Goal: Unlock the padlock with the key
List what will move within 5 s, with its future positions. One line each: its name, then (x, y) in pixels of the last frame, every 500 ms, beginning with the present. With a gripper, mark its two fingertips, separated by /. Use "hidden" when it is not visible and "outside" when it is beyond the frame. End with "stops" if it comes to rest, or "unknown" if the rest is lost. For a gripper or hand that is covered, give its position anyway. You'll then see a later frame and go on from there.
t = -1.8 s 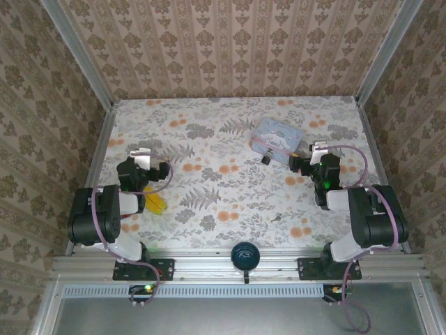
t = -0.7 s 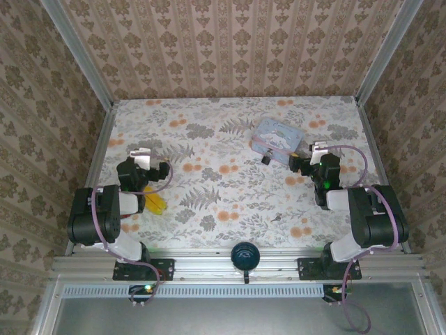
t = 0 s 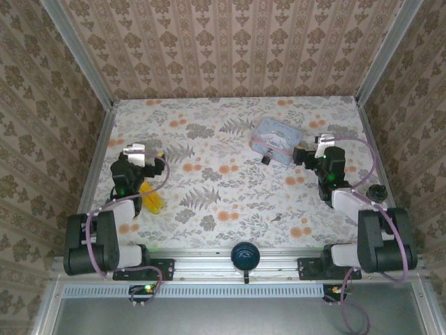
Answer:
small metal key: (276, 218) (276, 218) (276, 218) (276, 218) (276, 218) (270, 216) (259, 200) (252, 186) (244, 178) (239, 174) (238, 173)
robot's left gripper: (136, 150)/(160, 153) (147, 147)/(172, 149) (174, 157)/(197, 159) (180, 155)/(202, 157) (180, 154)/(202, 157) (179, 154)/(202, 156) (179, 157)/(201, 159) (196, 161)/(213, 166) (222, 168)/(231, 173) (228, 175)/(232, 176) (232, 169)/(236, 170)
robot's right gripper: (299, 147)/(324, 147) (295, 157)/(320, 159) (292, 199)/(308, 201) (281, 212)/(291, 215) (279, 215)/(285, 217) (278, 215)/(278, 215) (264, 199)/(264, 199) (255, 184)/(256, 184) (248, 175)/(248, 175) (244, 172)/(244, 173) (242, 172)/(242, 172)

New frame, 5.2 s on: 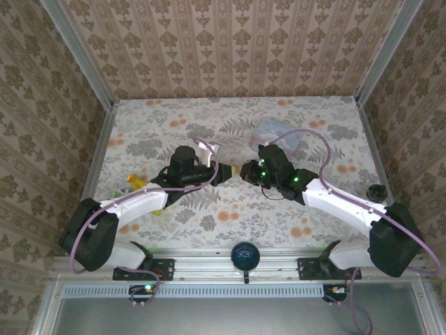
small metal key: (238, 173) (238, 173) (238, 174) (238, 176) (238, 179) (234, 182) (233, 181) (234, 179) (235, 177) (246, 171) (257, 165)
robot's left gripper: (233, 168)/(236, 169) (233, 169)/(236, 170) (235, 169)/(235, 169) (226, 165)/(226, 165) (228, 171)/(228, 172) (230, 180)/(230, 180) (231, 178)/(231, 178) (231, 178)/(231, 178) (214, 150)/(219, 157) (211, 150)/(218, 155) (202, 140)/(220, 142)
robot's right gripper: (242, 172)/(242, 172) (241, 171)/(242, 171) (242, 171)/(242, 171) (246, 171)/(250, 172) (243, 172)/(252, 169) (236, 183)/(240, 178) (235, 184)/(237, 180) (236, 182)/(236, 181) (238, 178)/(238, 178) (240, 174)/(240, 174) (257, 164)/(258, 164)

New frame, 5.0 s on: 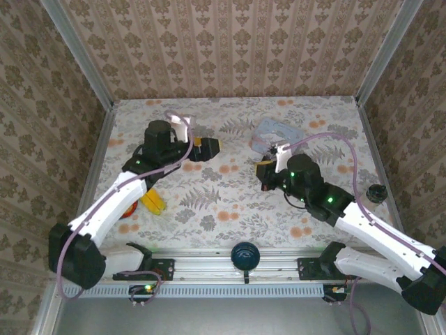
small metal key: (257, 165) (297, 164) (299, 151) (283, 149) (267, 147) (259, 149) (262, 157) (269, 167) (275, 177) (278, 181) (278, 181)
light blue tin box: (277, 141) (277, 141) (277, 141) (261, 147) (245, 153) (234, 159) (230, 165) (229, 163) stops
small black padlock: (266, 158) (266, 158) (266, 158) (257, 165) (247, 172) (240, 178) (237, 185) hidden hidden hidden hidden
robot's left gripper: (202, 140)/(220, 143) (225, 130)/(243, 128) (245, 129)/(262, 127) (254, 131)/(265, 131) (228, 148)/(239, 146) (209, 170)/(224, 165) (196, 175)/(212, 170) (224, 186)/(240, 186) (213, 185)/(230, 185) (220, 182)/(239, 183) (224, 181)/(240, 181)
robot's right gripper: (257, 165)/(257, 165) (308, 155)/(309, 156) (310, 148)/(310, 149) (299, 142)/(300, 143) (274, 142)/(274, 142) (255, 152)/(255, 152) (268, 153)/(268, 154) (282, 173)/(282, 173) stops

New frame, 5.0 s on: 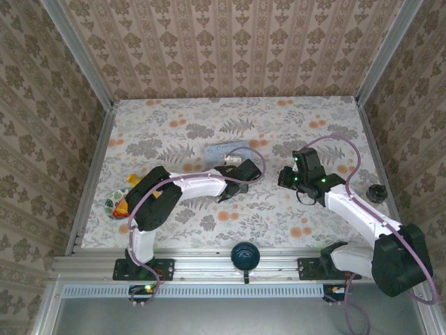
small metal key: (278, 181) (278, 181) (277, 181) (277, 181) (277, 181) (277, 185) (278, 186) (270, 194) (258, 195) (252, 193) (251, 192)
light blue tin box: (229, 161) (229, 160) (229, 158) (230, 156) (231, 153) (232, 151) (233, 156) (236, 160) stops
robot's left gripper: (224, 181)/(240, 181) (221, 183)/(234, 182) (222, 180)/(235, 179) (223, 177)/(235, 177) (226, 172)/(236, 172) (228, 170)/(235, 171) (231, 178)/(238, 178) (239, 184)/(245, 182) (243, 184)/(249, 182) stops
robot's right gripper: (281, 177)/(282, 177) (281, 176)/(281, 176) (281, 176)/(281, 176) (280, 176)/(280, 176) (280, 175)/(280, 175) (281, 181)/(281, 181) (280, 187)/(280, 187) (273, 196)/(273, 196) (260, 196)/(260, 196) (254, 195)/(255, 195) (253, 194)/(253, 194)

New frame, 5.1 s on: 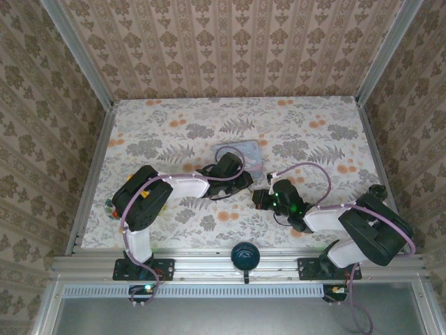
small metal key: (251, 192) (251, 191) (251, 191) (251, 190) (252, 189) (253, 187) (254, 185) (256, 183) stops
robot's left gripper: (245, 185)/(251, 181) (245, 184)/(251, 181) (246, 184)/(251, 180) (246, 183)/(251, 180) (247, 182)/(252, 179) (248, 182)/(253, 178) (251, 179)/(256, 174) stops
robot's right gripper: (253, 194)/(253, 194) (254, 193)/(254, 193) (253, 192)/(253, 192) (253, 191)/(253, 191) (255, 190)/(255, 190) (255, 190)/(256, 190) (257, 186)/(257, 186) (260, 186)/(260, 186) stops

